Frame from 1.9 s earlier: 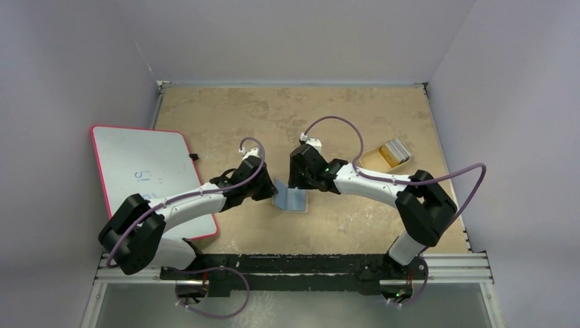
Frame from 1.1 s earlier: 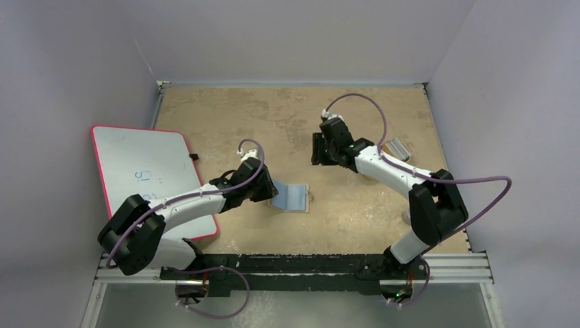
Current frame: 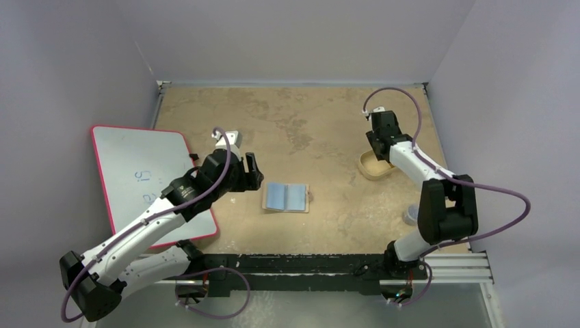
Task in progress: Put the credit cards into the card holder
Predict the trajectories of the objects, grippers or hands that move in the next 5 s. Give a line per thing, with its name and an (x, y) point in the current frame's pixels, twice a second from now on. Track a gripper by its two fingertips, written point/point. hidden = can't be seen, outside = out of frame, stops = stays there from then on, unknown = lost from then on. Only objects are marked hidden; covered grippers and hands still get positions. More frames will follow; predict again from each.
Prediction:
orange credit card: hidden hidden hidden hidden hidden (308, 174) (295, 188) (293, 193) (292, 198) stops
robot's left gripper: (243, 176)/(262, 176) (236, 176)/(256, 176) (236, 175)/(255, 175) (236, 176)/(255, 175) (248, 182)/(263, 181) (255, 197)/(266, 195) (259, 202)/(268, 200) (262, 205)/(265, 204) stops
robot's right gripper: (387, 152)/(401, 146) (390, 153)/(402, 147) (394, 150)/(401, 146) (393, 144)/(393, 144) (364, 139)/(364, 139) (309, 175)/(309, 175) (298, 186)/(298, 186) (296, 190)/(296, 190) (294, 194)/(294, 194) stops

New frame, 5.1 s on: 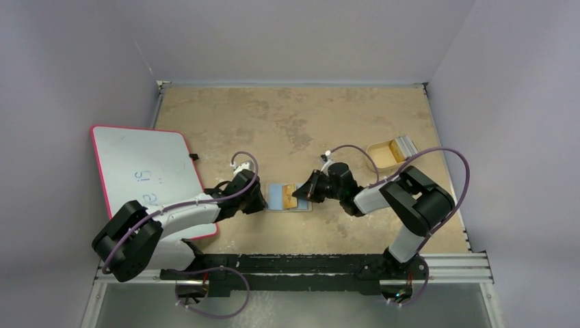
blue card holder: (288, 198) (287, 195) (286, 192) (286, 191) (287, 192) (294, 192) (304, 192) (300, 194) (295, 196) stops
orange credit card: (290, 197) (287, 194) (285, 192) (284, 191) (286, 192) (292, 192) (302, 191) (296, 193) (285, 196) stops
robot's left gripper: (264, 206)/(267, 205) (266, 207)/(268, 206) (266, 206)/(268, 205) (264, 200)/(267, 200) (262, 189)/(265, 188) (267, 188)/(270, 187) (270, 195)/(273, 194) (276, 196)/(279, 195) (266, 196)/(269, 195) (257, 174)/(271, 170) (234, 166)/(252, 165)
robot's right gripper: (293, 193)/(293, 193) (289, 191)/(289, 191) (291, 194)/(291, 194) (288, 190)/(288, 190) (290, 190)/(290, 190) (293, 189)/(298, 189) (299, 187)/(309, 187) (291, 191)/(299, 190) (284, 196)/(292, 195) (298, 162)/(310, 161) (358, 110)/(374, 109)

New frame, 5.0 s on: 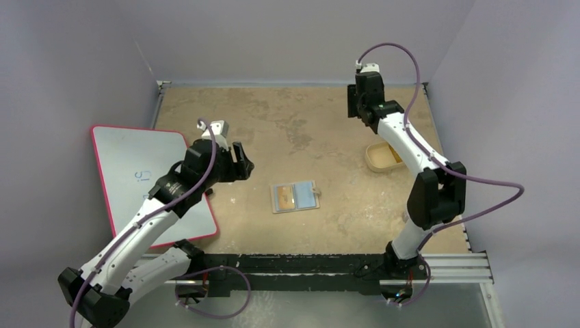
orange credit card: (396, 151) (396, 151) (396, 151) (396, 151) (398, 151) (398, 152) (398, 152) (398, 152) (399, 152) (394, 152) (347, 150)
robot's right gripper: (356, 109)/(372, 108) (389, 136)/(405, 133) (395, 144)/(412, 141) (399, 145)/(413, 143) (401, 144)/(408, 143) (405, 142)/(405, 142) (396, 144)/(412, 141) (401, 147)/(411, 145) (404, 147)/(408, 146) (394, 145)/(394, 145) (368, 135)/(368, 135)

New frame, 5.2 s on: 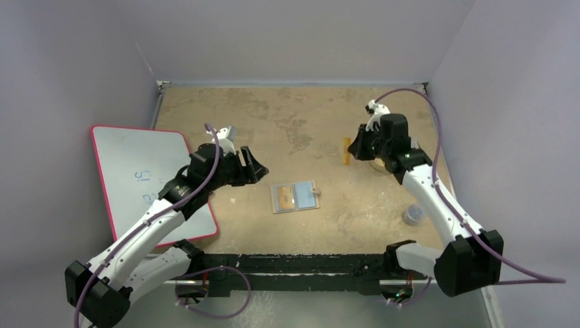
orange credit card: (347, 150) (309, 165) (302, 173) (294, 183) (289, 196) (289, 199) (290, 197) (291, 196) stops
robot's left gripper: (253, 171)/(267, 170) (283, 165)/(291, 162) (294, 167)/(296, 166) (288, 175)/(288, 175) (284, 194)/(285, 194) (286, 192)/(287, 192) (287, 188)/(288, 188) stops
robot's right gripper: (349, 148)/(349, 148) (317, 163)/(317, 163) (306, 169)/(306, 169) (310, 169)/(317, 169) (315, 180)/(326, 180) (309, 190)/(320, 189) (315, 189)/(321, 188) stops

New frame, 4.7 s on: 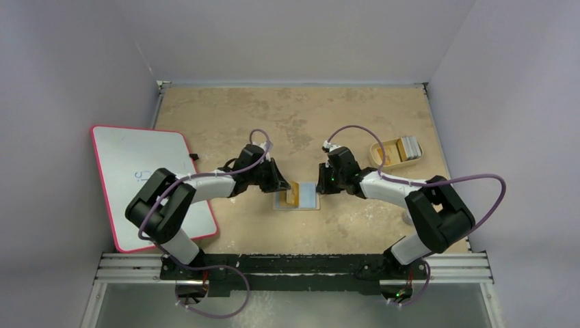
orange credit card: (293, 194) (294, 193) (294, 195) (295, 195) (297, 195) (299, 195) (297, 195) (297, 196) (300, 197) (306, 200) (306, 201)
robot's left gripper: (289, 187)/(290, 187) (291, 187)/(292, 187) (290, 190)/(291, 189) (291, 189)/(291, 189) (293, 189)/(294, 189) (295, 191)/(295, 190) (290, 188)/(295, 186) (286, 189)/(293, 187) (293, 194)/(300, 191) (298, 198)/(305, 195) (280, 191)/(288, 188)

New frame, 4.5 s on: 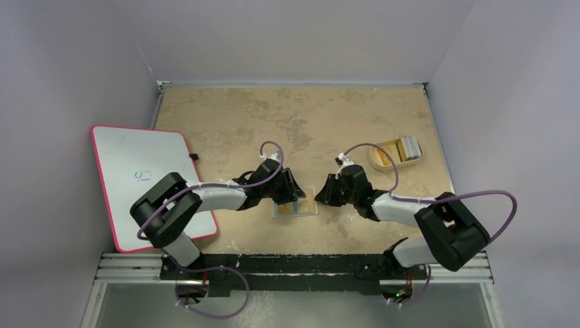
orange credit card: (285, 203) (284, 203) (284, 204) (284, 204) (284, 204) (284, 204) (284, 204) (284, 204) (285, 204) (293, 202) (300, 201)
robot's left gripper: (298, 198)/(305, 195) (280, 191)/(288, 188) (274, 197)/(281, 194) (275, 195)/(283, 192) (275, 195)/(284, 192) (274, 195)/(283, 192) (275, 195)/(283, 191) (275, 194)/(283, 190) (274, 194)/(282, 190) (283, 194)/(291, 189) (296, 192)/(302, 187)
robot's right gripper: (315, 198)/(318, 198) (318, 191)/(325, 191) (307, 196)/(314, 196) (307, 194)/(315, 194) (307, 192)/(319, 192) (309, 195)/(319, 194) (309, 196)/(318, 196) (308, 195)/(317, 195) (308, 195)/(317, 195) (303, 193)/(311, 193) (303, 193)/(310, 193)

